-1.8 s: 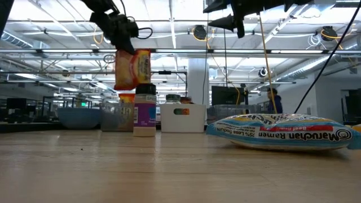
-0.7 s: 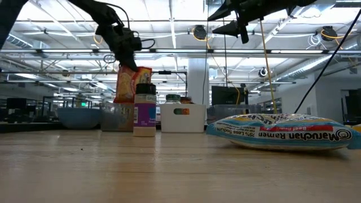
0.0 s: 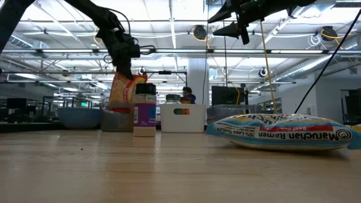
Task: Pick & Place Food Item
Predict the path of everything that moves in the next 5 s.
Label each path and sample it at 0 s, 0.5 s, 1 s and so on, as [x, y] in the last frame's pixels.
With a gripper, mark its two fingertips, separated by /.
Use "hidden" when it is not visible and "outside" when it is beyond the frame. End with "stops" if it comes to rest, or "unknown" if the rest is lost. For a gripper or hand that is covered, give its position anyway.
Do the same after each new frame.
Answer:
orange ramen packet: [128, 94] [131, 94] [130, 101] [129, 106] [129, 108] [129, 110] stops
robot's left gripper: [133, 78]/[133, 78] [137, 78]/[137, 78] [135, 88]/[135, 88] [139, 89]/[139, 89] [139, 90]/[139, 90] [138, 98]/[138, 98] [139, 98]/[139, 97] [143, 85]/[144, 82] [155, 57]/[158, 52] [156, 37]/[159, 29] outside
robot's right gripper: [208, 25]/[213, 35] [208, 25]/[213, 35] [208, 25]/[213, 35] [209, 31]/[214, 41] [209, 29]/[214, 40] [210, 29]/[215, 40] [211, 31]/[216, 41] [211, 32]/[217, 42] [211, 29]/[216, 39] [208, 20]/[211, 32] [208, 16]/[209, 29]

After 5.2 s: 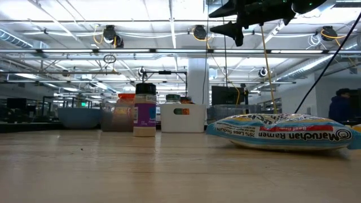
robot's left gripper: outside [122, 17]/outside [123, 1]/outside outside [161, 13]/outside [165, 81]/[179, 52] [192, 113]/[209, 88] [198, 125]/[217, 105] [198, 125]/[217, 106] [203, 139]/[223, 118] [210, 133]/[229, 111]
robot's right gripper: [208, 18]/[210, 31] [198, 21]/[203, 35] outside/[205, 16] outside/[233, 8] [311, 10]/[295, 31] [321, 27]/[305, 41] [312, 26]/[299, 39] stops

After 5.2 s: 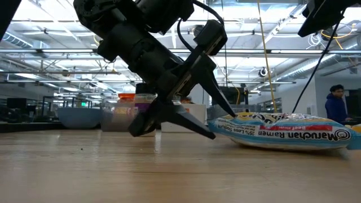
yellow and blue ramen packet: [285, 131] [285, 131] [289, 128] [290, 112] [254, 69] [223, 31] [214, 15] [208, 2] stops
robot's left gripper: [210, 133]/[229, 112] [218, 125]/[223, 119] [222, 119]/[222, 118] [223, 85]/[223, 84] [206, 28]/[206, 28] outside outside outside outside outside outside
robot's right gripper: [311, 24]/[298, 38] [311, 25]/[298, 38] [314, 39]/[301, 57] [299, 19]/[288, 40] outside/[277, 19] outside/[256, 3] outside outside outside/[216, 5] outside outside

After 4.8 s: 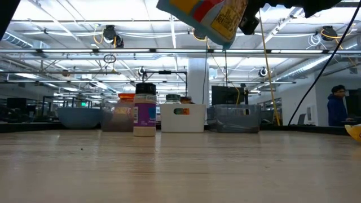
yellow and blue ramen packet: [208, 1] [206, 5] [204, 8] [205, 5] [211, 6] [218, 7] [219, 1] [218, 0] [228, 0] stops

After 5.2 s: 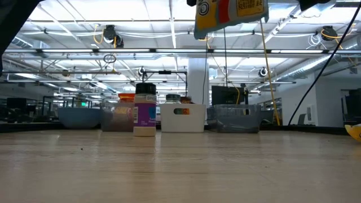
yellow and blue ramen packet: [231, 0] [228, 0] [214, 3] [180, 10] [143, 32] [139, 58] [132, 74] [130, 82] [130, 83] [129, 85] [129, 92]
robot's left gripper: outside outside outside outside [146, 13]/[146, 13] [142, 40]/[142, 40] [133, 55]/[133, 55] [132, 64]/[132, 64] [131, 65]/[131, 65] [131, 67]/[131, 66] [133, 74]/[133, 74]
robot's right gripper: outside outside outside outside outside/[222, 4] outside/[221, 12] outside/[221, 17] stops

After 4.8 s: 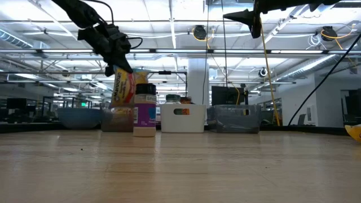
yellow and blue ramen packet: [129, 90] [129, 96] [127, 101] [125, 106] [123, 110] stops
robot's left gripper: [132, 72]/[132, 72] [134, 80]/[134, 80] [134, 89]/[134, 88] [132, 92]/[132, 91] [131, 93]/[132, 90] [135, 65]/[136, 61] [136, 33]/[136, 26] [110, 3]/outside [101, 41]/[102, 33] [108, 57]/[108, 50] [110, 67]/[109, 56]
robot's right gripper: [220, 1]/[221, 18] [220, 1]/[221, 18] [220, 2]/[222, 19] [220, 2]/[222, 19] [220, 2]/[222, 19] [220, 2]/[221, 19] outside/[220, 15] [201, 11]/[203, 29] [190, 8]/[191, 27] [190, 12]/[191, 30] [190, 16]/[193, 34]

